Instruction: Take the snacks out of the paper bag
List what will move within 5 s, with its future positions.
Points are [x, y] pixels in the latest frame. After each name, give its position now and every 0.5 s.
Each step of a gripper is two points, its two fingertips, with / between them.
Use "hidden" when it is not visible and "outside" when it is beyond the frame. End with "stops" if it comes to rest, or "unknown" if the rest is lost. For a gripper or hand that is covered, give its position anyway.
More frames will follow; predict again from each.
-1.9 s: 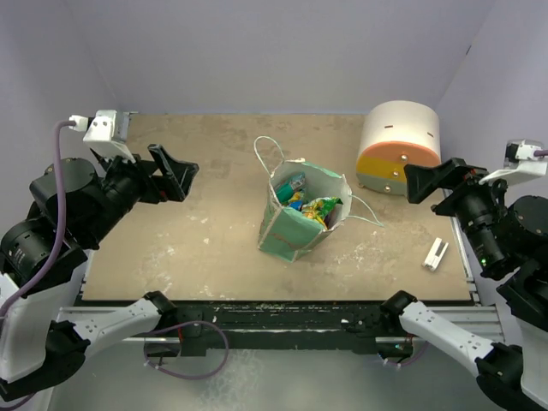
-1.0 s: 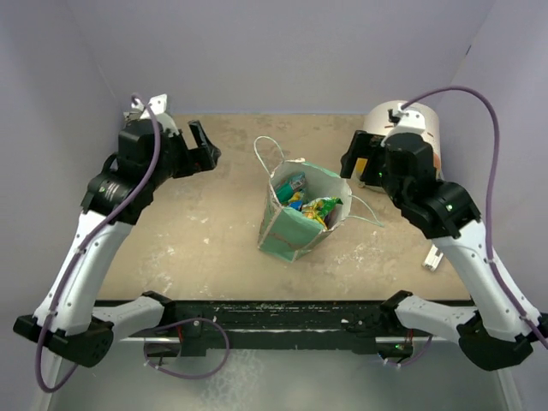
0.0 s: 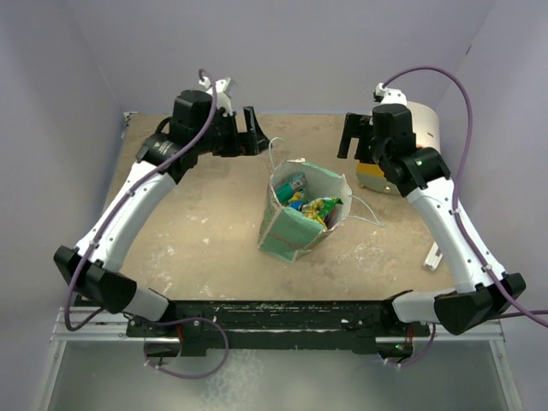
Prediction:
green paper bag: [302, 210] [302, 210] [302, 210] [302, 210] [302, 210] [302, 210] [302, 210] [302, 210] [299, 210] [233, 200] [211, 215]
green and yellow candy packet: [320, 212] [320, 212] [320, 212] [320, 211] [320, 211] [320, 212] [320, 212] [321, 212] [318, 210] [250, 207] [228, 223]
green and yellow candy packet: [295, 199] [295, 199] [295, 199] [295, 199] [295, 199] [295, 199] [295, 199] [295, 199] [294, 199] [234, 191] [210, 204]
small blue snack packet: [295, 206] [295, 206] [295, 206] [295, 206] [295, 206] [295, 206] [295, 205] [296, 206] [294, 205] [229, 199] [208, 214]
robot's left gripper: [243, 145]/[270, 144] [252, 136]/[277, 139] [264, 158]/[272, 158] [265, 156]/[265, 156] [263, 152]/[269, 151] [270, 144]/[270, 144] [275, 140]/[277, 140] [280, 150]/[280, 150] [265, 147]/[265, 147] [198, 134]/[198, 134] [195, 152]/[195, 152]
robot's right gripper: [342, 145]/[376, 148] [343, 143]/[378, 147] [344, 144]/[378, 147] [339, 146]/[373, 148] [336, 148]/[370, 150] [335, 172]/[364, 172] [354, 202]/[376, 203] [358, 207]/[377, 206] [346, 196]/[346, 196] [275, 193]/[275, 193] [254, 216]/[254, 216]

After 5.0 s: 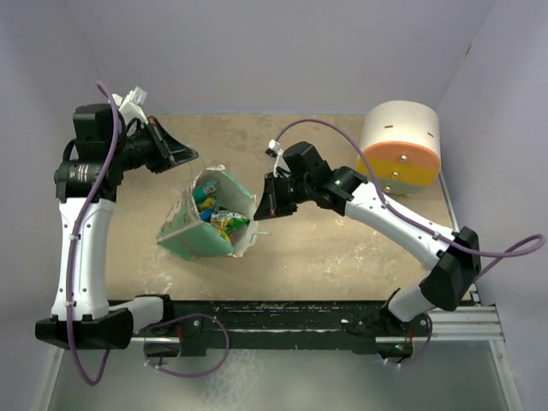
green paper bag: [210, 217] [213, 220] [217, 223] [218, 224] [218, 223] [218, 223] [216, 221] stops
green and yellow candy packet: [227, 224] [231, 228] [234, 232] [235, 235] [234, 235] [234, 235] [230, 235] [221, 223] [252, 197] [300, 187] [312, 224]
green and yellow candy packet: [208, 205] [213, 208] [219, 211] [220, 212] [219, 212] [219, 212] hidden hidden [212, 217] stops
small blue snack packet: [207, 215] [212, 218] [217, 221] [219, 223] [217, 223] [214, 223] [212, 224] hidden [209, 225] stops
robot's left gripper: [196, 153]/[196, 153] [203, 167]/[203, 167] [200, 170]/[200, 170] [200, 168]/[200, 168] [202, 167]/[202, 167] [204, 166]/[204, 166] [203, 169]/[203, 169] [201, 172]/[201, 172] stops
robot's right gripper: [255, 217]/[255, 217] [282, 221]/[286, 219] [269, 225]/[274, 205] [259, 244]/[253, 226] [255, 236]/[250, 217] [247, 230]/[246, 225] [244, 225]/[244, 225] [244, 205]/[244, 205] [286, 179]/[286, 178] [330, 203]/[330, 203] [331, 237]/[332, 237]

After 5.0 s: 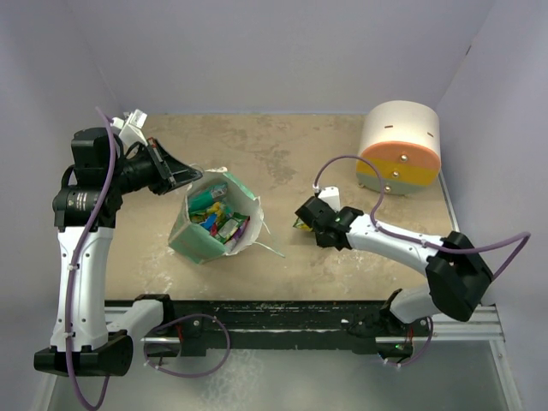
robot's right gripper: [328, 238]/[331, 238] [295, 228]/[315, 223] [261, 204]/[273, 187] [222, 238]/[217, 212] [226, 233]/[216, 212] [220, 226]/[211, 204] [217, 231]/[209, 212] [213, 220]/[212, 220] [222, 216]/[222, 216] [230, 214]/[230, 213] [226, 221]/[228, 209]

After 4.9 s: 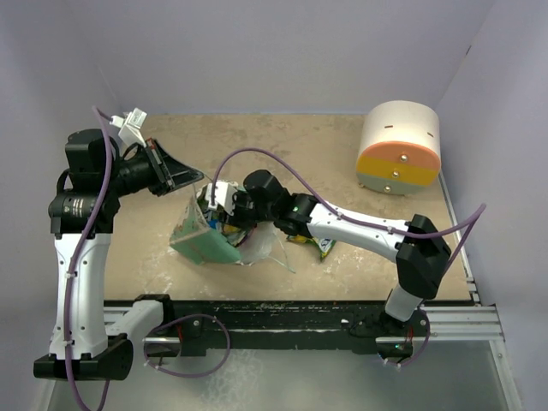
green and yellow candy packet: [223, 218] [225, 220] [226, 213] [240, 196] [312, 176] [318, 201] [316, 218] stops
small blue snack packet: [216, 224] [217, 223] [248, 250] stops
robot's left gripper: [202, 174]/[202, 174] [202, 174]/[202, 174] [201, 175]/[201, 175] [200, 172]/[200, 172] [198, 171]/[198, 171] [199, 174]/[199, 174] [202, 177]/[202, 177] [202, 192]/[202, 192] [204, 197]/[204, 197] [205, 213]/[205, 213] [203, 214]/[203, 214]
robot's right gripper: [225, 220]/[227, 208] [228, 220]/[228, 219] [238, 212]/[238, 211] [256, 197]/[256, 197] [323, 184]/[323, 184] [319, 209]/[319, 209] [318, 220]/[318, 220] [322, 223]/[332, 232] [308, 212]/[328, 209] [249, 263]/[252, 242] [249, 257]/[248, 235]

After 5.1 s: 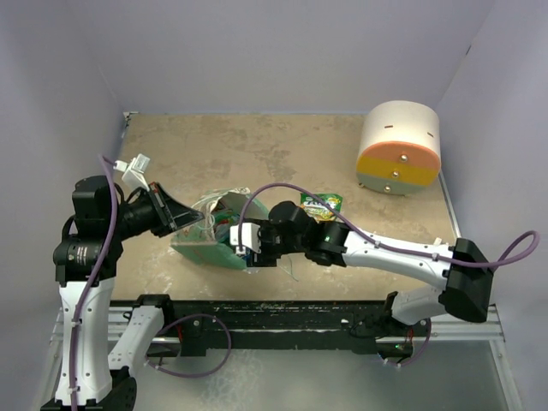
small blue snack packet: [246, 253] hidden hidden [238, 245] [244, 231] [275, 213] [325, 197] hidden [325, 231] [324, 229] hidden
robot's left gripper: [203, 214]/[203, 214] [199, 209]/[199, 209] [198, 214]/[198, 214] [197, 215]/[197, 215] [197, 211]/[197, 211] [200, 208]/[200, 208] [201, 208]/[201, 208] [207, 226]/[207, 226] [207, 234]/[207, 234] [207, 233]/[207, 233] [207, 227]/[207, 227]
robot's right gripper: [249, 258]/[248, 236] [245, 260]/[246, 242] [248, 254]/[249, 246] [248, 242]/[248, 242] [256, 226]/[256, 226] [286, 217]/[286, 217] [337, 209]/[337, 209] [320, 213]/[320, 213] [320, 232]/[325, 233] [312, 235]/[336, 232] [280, 263]/[299, 261]

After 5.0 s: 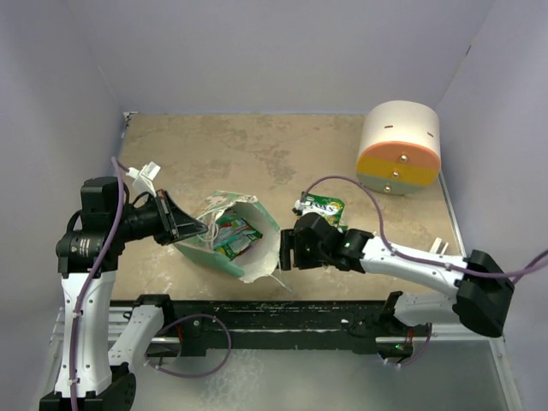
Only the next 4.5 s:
green paper bag: [230, 236] [227, 232] [205, 223] [194, 225] [202, 227] [207, 229] [210, 233] [219, 245] stops
robot's left gripper: [207, 227]/[207, 227] [205, 220]/[205, 220] [201, 220]/[201, 220] [198, 220]/[198, 220] [206, 210]/[206, 210] [209, 217]/[209, 217] [235, 225]/[235, 225] [265, 242]/[265, 242] [230, 248]/[230, 248] [219, 237]/[219, 237]
robot's right gripper: [276, 265]/[295, 263] [255, 265]/[273, 268] [218, 251]/[237, 254] [226, 244]/[248, 245] [268, 222]/[292, 213] [268, 249]/[270, 222] [260, 250]/[260, 227] [267, 272]/[266, 256] [243, 284]/[243, 272] [233, 276]/[233, 255]

